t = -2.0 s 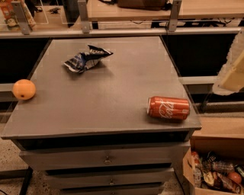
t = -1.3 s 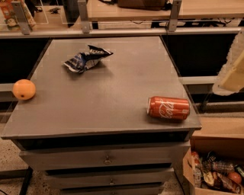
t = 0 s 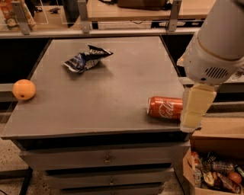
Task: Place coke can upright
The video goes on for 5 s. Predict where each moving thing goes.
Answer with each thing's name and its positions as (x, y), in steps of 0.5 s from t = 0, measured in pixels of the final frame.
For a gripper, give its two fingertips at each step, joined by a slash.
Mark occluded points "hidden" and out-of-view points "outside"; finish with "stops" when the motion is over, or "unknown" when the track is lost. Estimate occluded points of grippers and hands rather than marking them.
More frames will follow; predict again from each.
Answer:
red Coca-Cola can: (169, 108) (169, 108) (169, 108) (169, 108) (169, 108) (169, 109) (169, 110) (171, 111) (171, 112) (171, 109) (170, 100)
robot gripper: (188, 129)/(181, 63) (182, 137)/(176, 76) (177, 141)/(172, 85) (172, 142)/(169, 89) (168, 140)/(167, 88) (165, 134)/(165, 89) (163, 125)/(164, 97) (165, 123)/(166, 100) (165, 123)/(167, 101) (164, 120)/(166, 98) (163, 112)/(164, 89)

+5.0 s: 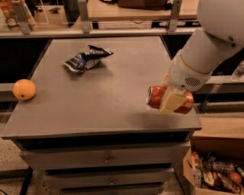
red Coca-Cola can: (170, 100) (168, 93) (168, 91) (172, 92) (173, 90) (170, 87) (169, 88) (170, 91) (171, 94) stops
robot gripper: (163, 112)/(164, 89) (161, 105)/(162, 83) (161, 102)/(162, 80) (165, 102)/(167, 79) (166, 99)/(168, 77) (163, 95)/(165, 75) (161, 96)/(164, 76) (162, 98)/(165, 79) (163, 99)/(166, 81) (163, 100)/(167, 82) (171, 109)/(171, 78)

